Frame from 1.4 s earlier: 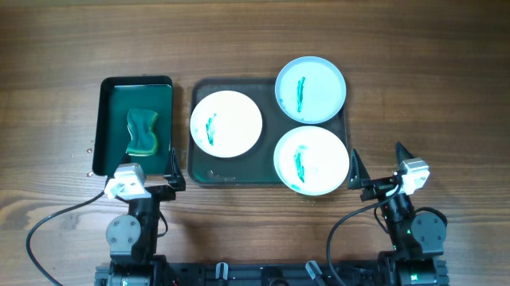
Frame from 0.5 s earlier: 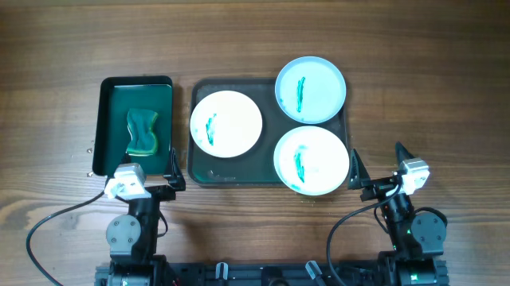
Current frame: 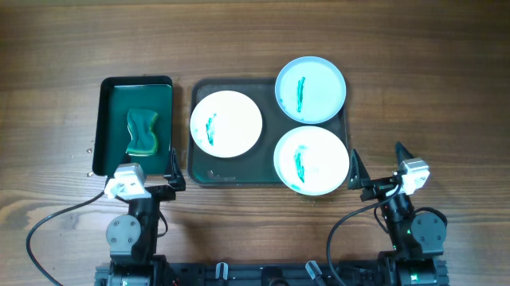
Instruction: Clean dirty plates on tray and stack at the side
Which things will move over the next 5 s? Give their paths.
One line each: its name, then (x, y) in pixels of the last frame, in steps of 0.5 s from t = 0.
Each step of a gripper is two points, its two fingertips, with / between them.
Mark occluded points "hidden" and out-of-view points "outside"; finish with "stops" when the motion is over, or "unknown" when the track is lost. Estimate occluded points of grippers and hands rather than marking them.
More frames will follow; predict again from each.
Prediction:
robot's left gripper: (129, 154)/(170, 150) (129, 154)/(170, 150) (129, 154)/(170, 150) (129, 154)/(170, 150) (128, 152)/(169, 148) (126, 152)/(168, 147) (123, 147)/(167, 144) (113, 125)/(161, 120) (124, 93)/(170, 85) (134, 94)/(177, 83) (121, 103)/(160, 89)
robot's right gripper: (355, 150)/(396, 143) (355, 150)/(396, 143) (355, 150)/(396, 143) (355, 150)/(396, 143) (355, 150)/(396, 143) (356, 149)/(397, 142) (360, 142)/(404, 132) (351, 106)/(393, 96) (336, 98)/(373, 97) (276, 113)/(299, 115) (261, 117)/(272, 117)

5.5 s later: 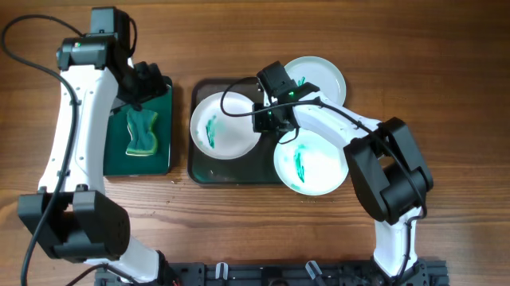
green sponge: (143, 132) (143, 132) (144, 133) (146, 135) (158, 133) (205, 123) (215, 131) (216, 133) (223, 134) (208, 126) (247, 133)
robot's left gripper: (122, 106)/(158, 92) (124, 122)/(152, 112) (128, 133)/(153, 126) (141, 132)/(141, 132) (155, 117)/(155, 117) (208, 118)/(208, 118) (223, 123)/(223, 123) (220, 127)/(220, 127) (224, 133)/(224, 133) (207, 116)/(207, 116) (245, 127)/(245, 127)

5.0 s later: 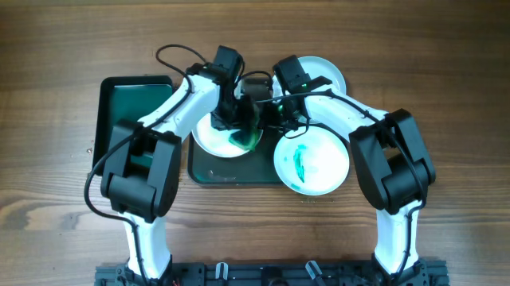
green sponge: (247, 133) (242, 127) (237, 120) (215, 116) (175, 109) (175, 108) (175, 108) (176, 108) (177, 107) (189, 105) (198, 102)
white plate: (227, 125) (227, 125) (227, 125) (229, 126) (237, 123) (244, 109) (260, 81) (270, 78) (295, 85) (362, 92) (396, 111)
robot's left gripper: (245, 127)/(245, 127) (215, 102)/(215, 102) (236, 130)/(237, 130) (211, 111)/(211, 111) (170, 95)/(170, 95) (171, 95)/(171, 95) (171, 95)/(171, 95) (171, 95)/(171, 95) (172, 95)/(172, 95) (187, 90)/(187, 90) (197, 88)/(197, 88)
robot's right gripper: (259, 127)/(259, 127) (259, 126)/(260, 126) (259, 127)/(259, 127) (259, 127)/(260, 127) (269, 124)/(269, 124) (278, 100)/(278, 100) (288, 82)/(288, 82) (284, 86)/(285, 86) (292, 95)/(292, 94) (419, 93)/(419, 93) (428, 134)/(429, 135)

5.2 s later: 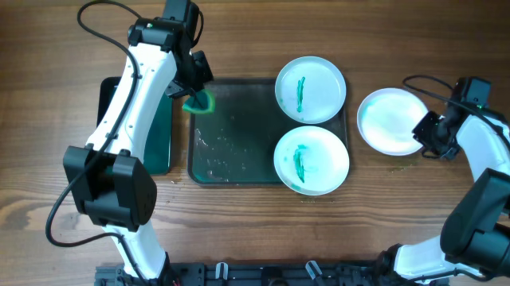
green sponge: (199, 102) (199, 102) (199, 102) (199, 102) (200, 101) (201, 101) (214, 112) (232, 126) (249, 141) (241, 140) (233, 139)
white plate: (312, 160) (312, 160) (312, 160) (289, 157) (264, 150) (246, 143) (243, 138) (244, 134) stops
robot's left gripper: (197, 88)/(197, 88) (197, 87)/(197, 87) (197, 87)/(197, 87) (197, 87)/(197, 87) (197, 87)/(197, 87) (197, 87)/(197, 87) (217, 93)/(217, 93) (229, 119)/(229, 119) (257, 137)/(257, 137) (233, 120)/(233, 120) (238, 133)/(238, 133)
robot's right gripper: (421, 138)/(430, 144) (368, 134)/(379, 140) (342, 164)/(351, 166) (335, 161)/(335, 161) (279, 143)/(279, 143) (271, 133)/(278, 134) (275, 134)/(275, 134) stops

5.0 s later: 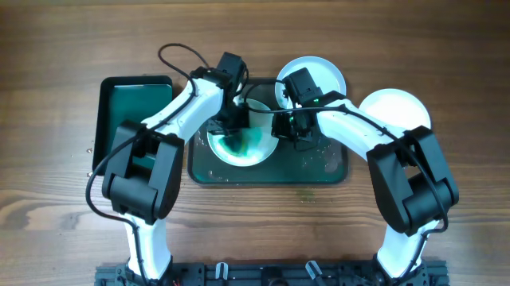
green sponge: (233, 139) (251, 120) (225, 147) (219, 142) (212, 138) (190, 114) (185, 108) stops
white plate: (243, 133) (243, 131) (242, 137) (240, 135) (239, 133) (240, 133) (246, 123) (255, 111) (267, 99) (269, 105) (294, 117)
robot's left gripper: (238, 133)/(238, 133) (251, 112)/(251, 112) (226, 141)/(226, 141) (258, 128)/(258, 128) (208, 123)/(208, 123) (189, 95)/(189, 95) (180, 94)/(180, 94) stops
robot's right gripper: (276, 133)/(276, 133) (276, 133)/(276, 133) (275, 134)/(275, 134) (278, 132)/(278, 132) (271, 134)/(272, 134) (272, 135)/(273, 135) (273, 139)/(273, 139) (286, 111)/(286, 111) (293, 99)/(294, 99) (291, 100)/(291, 100) (320, 99)/(320, 99)

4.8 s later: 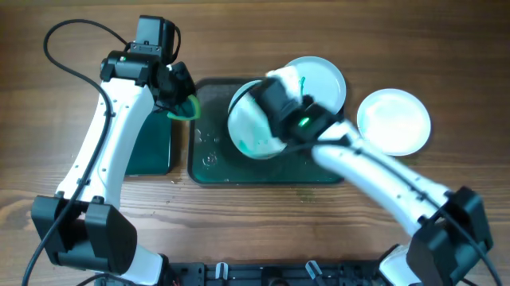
green sponge: (185, 108) (185, 108) (185, 108) (185, 108) (185, 108) (185, 108) (185, 108) (185, 107) (195, 107) (222, 120) (249, 131)
white plate: (260, 120) (346, 113) (397, 111) (396, 115) (395, 118) stops
pale blue plate: (311, 90) (311, 90) (311, 90) (311, 90) (311, 90) (295, 104) (268, 128) (256, 135) (249, 131) (247, 121) (247, 122)
robot's left gripper: (180, 94)/(180, 94) (180, 93)/(180, 93) (180, 93)/(180, 93) (180, 93)/(180, 93) (180, 93)/(180, 93) (180, 93)/(180, 93) (180, 93)/(180, 93) (180, 93)/(180, 93) (180, 91)/(181, 91) (228, 106)/(228, 106) (249, 121)/(249, 121)
robot's right gripper: (291, 107)/(292, 107) (399, 108)/(399, 108) (429, 136)/(430, 137) (408, 90)/(425, 100) (337, 98)/(345, 102) (337, 111)/(337, 111) (302, 132)/(306, 133) (287, 113)/(299, 113) (281, 124)/(282, 124) stops

